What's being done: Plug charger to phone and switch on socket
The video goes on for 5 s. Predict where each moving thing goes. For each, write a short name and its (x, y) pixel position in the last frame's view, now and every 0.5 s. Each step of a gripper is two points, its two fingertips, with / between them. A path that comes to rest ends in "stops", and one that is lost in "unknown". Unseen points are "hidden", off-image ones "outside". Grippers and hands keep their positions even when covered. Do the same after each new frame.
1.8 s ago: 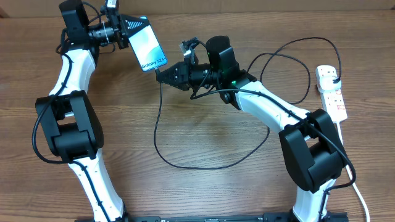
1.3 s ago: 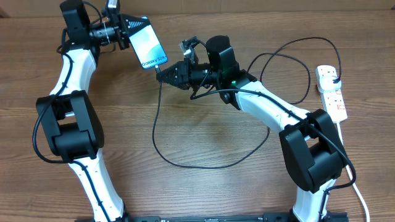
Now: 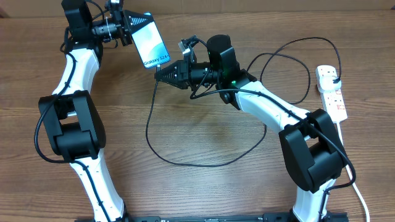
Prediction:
Galaxy smartphone: (150, 41) (151, 41) (153, 41) (153, 40) (154, 39) (155, 36) (155, 34) stops
robot's left gripper: (153, 20)/(153, 20) (156, 20)/(156, 20) (157, 20)/(157, 20) (157, 20)/(157, 19) (156, 17)/(156, 17) (157, 13)/(157, 13) (160, 6)/(160, 6) stops
robot's right gripper: (158, 75)/(158, 75) (163, 75)/(163, 75) (165, 75)/(165, 75) (169, 74)/(169, 74) stops

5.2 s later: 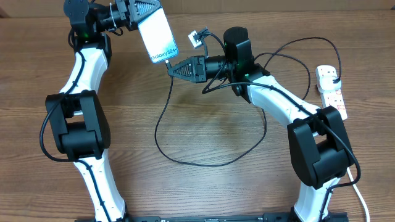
Galaxy smartphone: (156, 32) (158, 33) (158, 33) (158, 32) (158, 31) (160, 31) (161, 34) (153, 36) (140, 39) (158, 46) (177, 59)
robot's left gripper: (160, 5)/(160, 5) (162, 5)/(162, 5) (162, 5)/(162, 5) (161, 4)/(161, 4) (161, 4)/(161, 4) (164, 4)/(164, 4) (174, 11)/(174, 11) (151, 10)/(151, 10) (142, 13)/(142, 13) (166, 19)/(166, 19) (181, 43)/(181, 43)
robot's right gripper: (170, 72)/(170, 71) (170, 72)/(170, 71) (171, 71)/(171, 71) (171, 69)/(171, 69) (173, 68)/(173, 68) (173, 67)/(173, 67) (172, 63)/(177, 63) (176, 62)/(182, 65) (209, 72)/(225, 88) (225, 55)/(247, 67) (227, 63)/(250, 74)

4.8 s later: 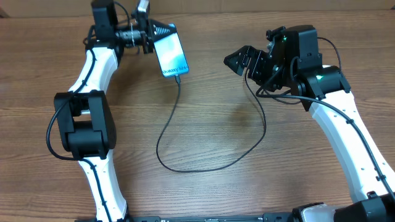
Galaxy smartphone: (170, 51) (189, 75) (194, 84) (199, 94) (204, 103) (201, 110) (202, 114) (202, 114) (202, 114) (200, 113) (198, 113)
robot's left gripper: (176, 32)/(176, 31) (196, 57)/(197, 56) (206, 69)/(207, 68) (205, 76)/(206, 75) (210, 86)/(210, 86) (208, 95)/(208, 95) (208, 99)/(208, 98) (206, 99)/(210, 98) (204, 100)/(213, 96) (199, 101)/(217, 92) (188, 101)/(210, 93)
robot's right gripper: (227, 62)/(249, 74) (228, 65)/(251, 76) (230, 68)/(254, 79) (231, 69)/(255, 80) (232, 73)/(256, 85) stops

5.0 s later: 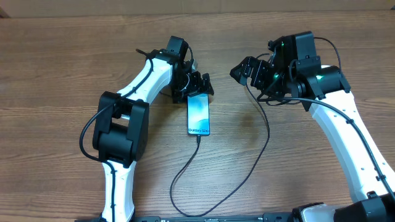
robot's left gripper: (188, 101)/(211, 93) (174, 99)/(199, 94) (150, 83)/(179, 80) (132, 76)/(167, 72) stops
robot's right gripper: (233, 74)/(258, 85) (233, 75)/(258, 85) (234, 75)/(259, 86) (236, 76)/(262, 87) (237, 78)/(263, 89) (240, 77)/(266, 88) (302, 66)/(323, 86) (345, 54)/(364, 76) (342, 66)/(362, 86) (332, 76)/(352, 95) (327, 74)/(348, 89)

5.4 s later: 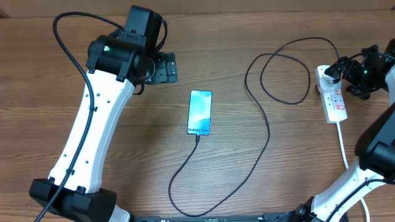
robot's right gripper: (326, 73)/(347, 87) (320, 78)/(340, 91) (321, 77)/(341, 91) (320, 75)/(338, 89) (319, 76)/(338, 90) (317, 77)/(337, 91) (300, 84)/(315, 98) (306, 84)/(322, 99) (341, 70)/(366, 89) (352, 63)/(384, 83) (351, 63)/(383, 83)

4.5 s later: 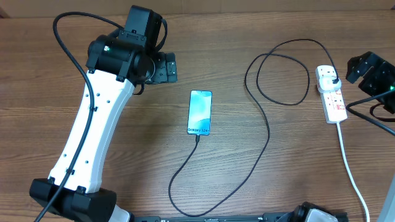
robot's left gripper: (131, 76)/(167, 72) (131, 76)/(167, 72) (131, 76)/(167, 72) (132, 76)/(167, 72) (132, 73)/(168, 69) (132, 54)/(170, 48) (120, 50)/(157, 44) (88, 93)/(122, 92) (90, 119)/(123, 117) (98, 129)/(129, 124) (103, 131)/(136, 130)

